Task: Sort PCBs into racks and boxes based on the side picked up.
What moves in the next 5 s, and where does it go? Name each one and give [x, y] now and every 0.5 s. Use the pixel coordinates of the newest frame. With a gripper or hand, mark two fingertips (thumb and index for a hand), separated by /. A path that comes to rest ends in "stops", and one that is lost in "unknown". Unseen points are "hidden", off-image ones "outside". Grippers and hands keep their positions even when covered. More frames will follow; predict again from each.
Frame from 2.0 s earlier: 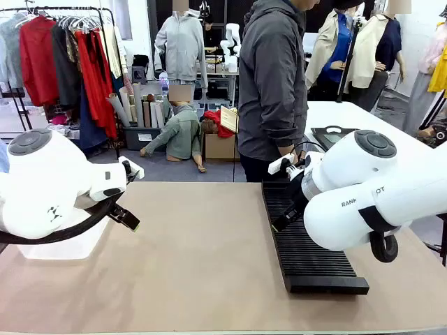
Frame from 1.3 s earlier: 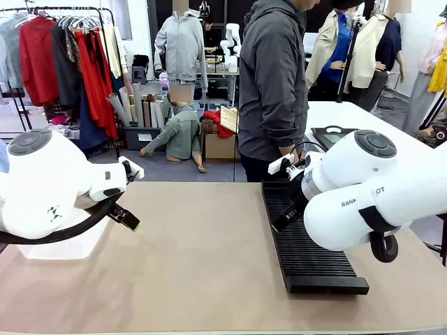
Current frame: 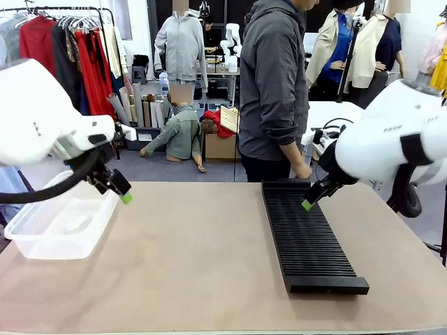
black tray: [341, 142] [341, 142] [339, 136] [323, 130] [280, 140] [221, 153] [202, 163] [205, 165] [206, 165] [203, 165] [202, 164]
green circuit board: hidden hidden hidden [319, 133] [264, 142] [204, 153] [186, 162] [191, 159] [195, 148] [192, 155] [188, 158]
green circuit board: hidden hidden [335, 130] [318, 125] [284, 137] [238, 150] [222, 158] [225, 160] [225, 160] [222, 159] [220, 158]
hand on the left: [310, 172]/[306, 178] [346, 145]/[346, 152] [351, 142]/[347, 149] [308, 135]/[304, 142] [238, 138]/[236, 145] [182, 143]/[173, 152] [196, 153]/[172, 158] [193, 154]/[177, 155] [195, 139]/[183, 144] [193, 143]/[182, 148] [191, 146]/[179, 150]
hand on the right: outside [328, 112]/[323, 118] [331, 114]/[325, 122] [330, 115]/[322, 121] [308, 130]/[309, 136] [266, 148]/[269, 156] [249, 156]/[251, 164] [252, 157]/[254, 165] [253, 157]/[255, 165] [249, 155]/[252, 163] [247, 154]/[251, 162]
robot's left gripper: [130, 201]/[107, 192] [118, 172]/[101, 172] [107, 164]/[95, 169] [83, 149]/[80, 160] [62, 148]/[63, 163] [57, 149]/[59, 163] stops
robot's right gripper: [328, 195]/[306, 206] [329, 188]/[311, 191] [325, 188]/[314, 180] [332, 183]/[331, 166] [341, 182]/[352, 161] [347, 182]/[361, 161] [346, 184]/[359, 163] [347, 184]/[359, 163] [347, 184]/[360, 163] [349, 177]/[362, 155] [349, 176]/[362, 154]

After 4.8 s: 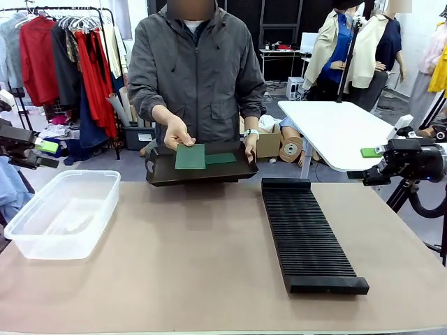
green circuit board: [190, 156] [186, 161] [181, 165] [175, 168] [170, 172] [168, 174] stops
hand on the left: [192, 144]/[181, 149] [188, 148]/[177, 153] [184, 152]/[172, 156] [177, 156]/[166, 159] [172, 161]/[162, 161] [170, 163]/[160, 163] stops
hand on the right: [247, 154]/[251, 162] [248, 154]/[251, 162] [248, 155]/[251, 162] [250, 156]/[252, 165] [254, 158]/[255, 166] [256, 158]/[258, 167] stops
robot's left gripper: [56, 149]/[57, 164] [75, 146]/[75, 166] [104, 153]/[103, 175] [126, 157]/[126, 179] [145, 161]/[145, 184] [158, 158]/[159, 181] [166, 159]/[167, 181] [168, 162]/[169, 183] [171, 169]/[172, 178] [172, 174]/[172, 174] [171, 174]/[171, 175]

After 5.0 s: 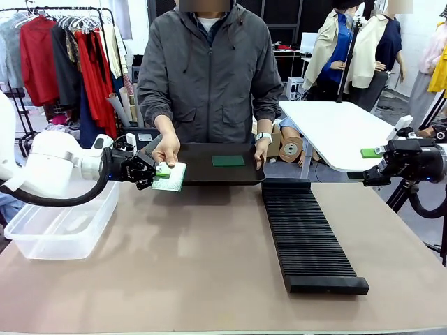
black tray: [207, 165] [207, 164] [205, 164] [201, 162] [199, 159] [201, 161] [200, 159] [201, 159] [205, 158] [208, 158] [209, 158]
green circuit board: [169, 177] [169, 177] [169, 177] [169, 177] [169, 177] [169, 177] [160, 178] [122, 172] [92, 170] [61, 186] [72, 198]
green circuit board: [228, 161] [228, 160] [226, 159] [222, 158] [221, 155] [222, 156] [221, 155] [222, 156] [226, 156] [230, 155] [231, 155]
hand on the left: [172, 165]/[161, 165] [172, 165]/[161, 165] [170, 160]/[163, 163] [161, 155]/[157, 159] [154, 158]/[144, 159] [154, 158]/[144, 159] [153, 157]/[144, 158] [156, 157]/[147, 160] [159, 156]/[152, 158] [163, 154]/[155, 157] [164, 156]/[158, 159]
hand on the right: [256, 159]/[258, 168] [256, 158]/[258, 167] [254, 157]/[256, 166] [250, 154]/[253, 163] [248, 151]/[251, 159] [250, 153]/[252, 161] [248, 151]/[250, 160] [249, 153]/[251, 161] [253, 153]/[255, 161] [257, 153]/[259, 161] [246, 147]/[252, 148]
robot's left gripper: [171, 174]/[171, 175] [171, 174]/[171, 175] [171, 174]/[171, 175] [171, 174]/[171, 175] [171, 174]/[171, 175] [171, 174]/[171, 175] [162, 175]/[162, 176] [129, 169]/[129, 170] [96, 167]/[96, 168] [65, 184]/[64, 184] [76, 195]/[76, 195]

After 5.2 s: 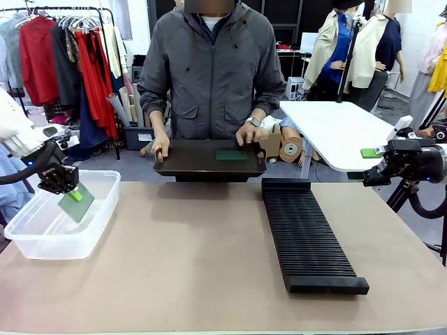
green circuit board: [76, 202] [83, 210] [83, 213] [78, 224] stops
green circuit board: [231, 155] [231, 158] [231, 162] [230, 162] [233, 162] [235, 163] [235, 163] [230, 159] [225, 152] [216, 150] [208, 154]
hand on the right: [241, 144]/[249, 142] [215, 149]/[228, 158] [216, 155]/[239, 161] [221, 157]/[248, 164] [231, 157]/[240, 160] [240, 157]/[233, 157] [233, 155]/[237, 157] [228, 151]/[234, 153] [223, 144]/[230, 146] [214, 141]/[223, 144] [204, 145]/[214, 148]
robot's left gripper: [78, 200]/[78, 201] [85, 209]/[85, 209] [86, 208]/[81, 209] [85, 198]/[67, 204] [82, 188]/[55, 196] [82, 187]/[54, 196] [82, 189]/[54, 197] [87, 178]/[64, 191] [85, 147]/[78, 170] [82, 130]/[90, 157] [82, 129]/[91, 156]

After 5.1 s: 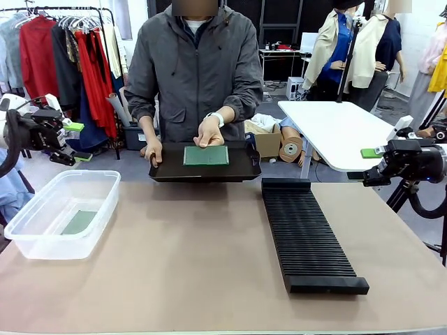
green circuit board: [206, 155] [205, 157] [206, 155] [208, 154] [212, 158] [216, 159] [221, 160] [223, 159] stops
hand on the right: [203, 147]/[212, 149] [201, 147]/[212, 150] [203, 146]/[213, 148] [205, 145]/[215, 147] [209, 149]/[219, 151] [213, 150]/[222, 152] [217, 150]/[226, 152] [218, 150]/[228, 151] stops
robot's right gripper: [349, 176]/[362, 154] [349, 176]/[362, 154] [349, 176]/[362, 154] [330, 171]/[341, 148] [298, 167]/[302, 143] [277, 165]/[278, 141] [265, 172]/[264, 149] [254, 174]/[254, 151] [242, 167]/[244, 146] [237, 163]/[239, 142] [234, 165]/[235, 144]

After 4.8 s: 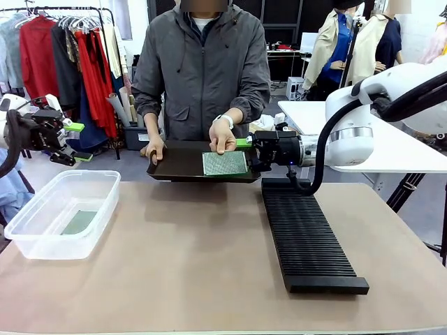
black tray: [204, 162] [203, 162] [203, 163] [203, 163] [203, 163] [203, 163] [199, 161] [198, 159] [197, 159] stops
green circuit board: [225, 163] [223, 162] [220, 162] [220, 162] [219, 162] [219, 162] [219, 162] [219, 162] [219, 162] [222, 161] [235, 155]
hand on the left: [160, 159]/[154, 163] [159, 159]/[153, 163] [159, 159]/[152, 163] [159, 159]/[153, 163] [159, 159]/[153, 163] [159, 159]/[153, 163] [156, 158]/[150, 161] [154, 157]/[148, 160] [153, 157]/[147, 160] stops
hand on the right: [221, 153]/[230, 154] [219, 152]/[228, 154] [216, 151]/[225, 153] [215, 152]/[225, 153] [215, 153]/[225, 154] [214, 150]/[223, 151] [249, 145]/[252, 157] [247, 145]/[250, 156] stops
robot's right gripper: [236, 163]/[237, 142] [230, 163]/[230, 147] [225, 161]/[225, 155] [224, 160]/[224, 159] [225, 160]/[225, 160] [225, 160]/[225, 160] [225, 160]/[225, 160] [225, 160]/[225, 160] [225, 160]/[225, 160] [226, 160]/[226, 159] [247, 152]/[247, 152]

